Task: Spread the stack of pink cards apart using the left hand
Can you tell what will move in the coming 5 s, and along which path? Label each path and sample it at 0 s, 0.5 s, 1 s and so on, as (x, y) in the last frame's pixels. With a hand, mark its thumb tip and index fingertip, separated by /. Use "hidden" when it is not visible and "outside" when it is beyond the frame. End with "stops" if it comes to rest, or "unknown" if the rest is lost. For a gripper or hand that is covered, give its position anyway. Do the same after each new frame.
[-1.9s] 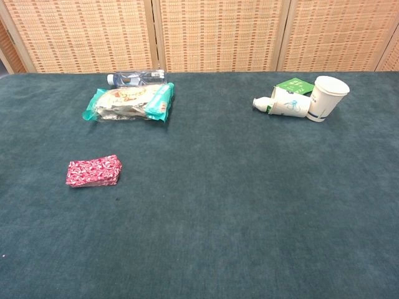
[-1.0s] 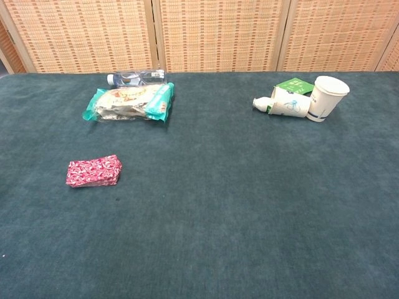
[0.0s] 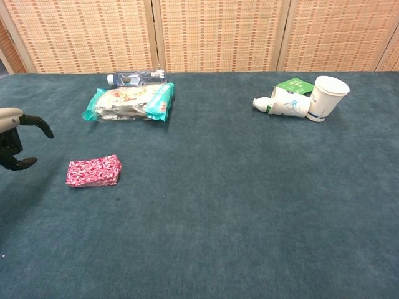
pink patterned card stack: (94, 169) (94, 169) (94, 169) (94, 169) (94, 169) (94, 170) (93, 170) (92, 167) (68, 154) (22, 162) (17, 167)
left robot hand: (36, 159)/(52, 137) (56, 171)/(65, 143) (74, 182)/(78, 154) (88, 186)/(91, 156) (95, 187)/(96, 158) (92, 185)/(93, 161) (92, 185)/(92, 161) (91, 183)/(92, 158) (63, 169)/(67, 143) (11, 176)/(22, 150) (7, 180)/(18, 156)

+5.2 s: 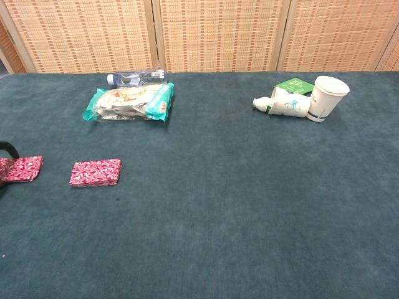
pink patterned card stack: (95, 173) (95, 173) (95, 173) (95, 173) (95, 173) (95, 173) (97, 173) (95, 171) (65, 176) (19, 188) (14, 203)
left robot hand: (6, 182)/(17, 158) (31, 179)/(44, 141) (69, 177)/(81, 138) (90, 185)/(100, 152) (93, 189)/(101, 156) (91, 187)/(97, 159) (92, 187)/(96, 162) (89, 185)/(94, 160) (56, 191)/(64, 164) (4, 205)/(17, 174) (0, 221)/(13, 189)

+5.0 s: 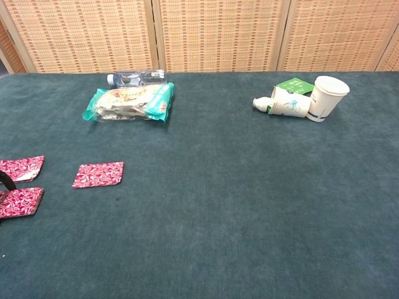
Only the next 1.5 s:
left robot hand: (0, 221)/(13, 189) (0, 223)/(12, 191) (0, 209)/(8, 172) (0, 153)/(1, 118)

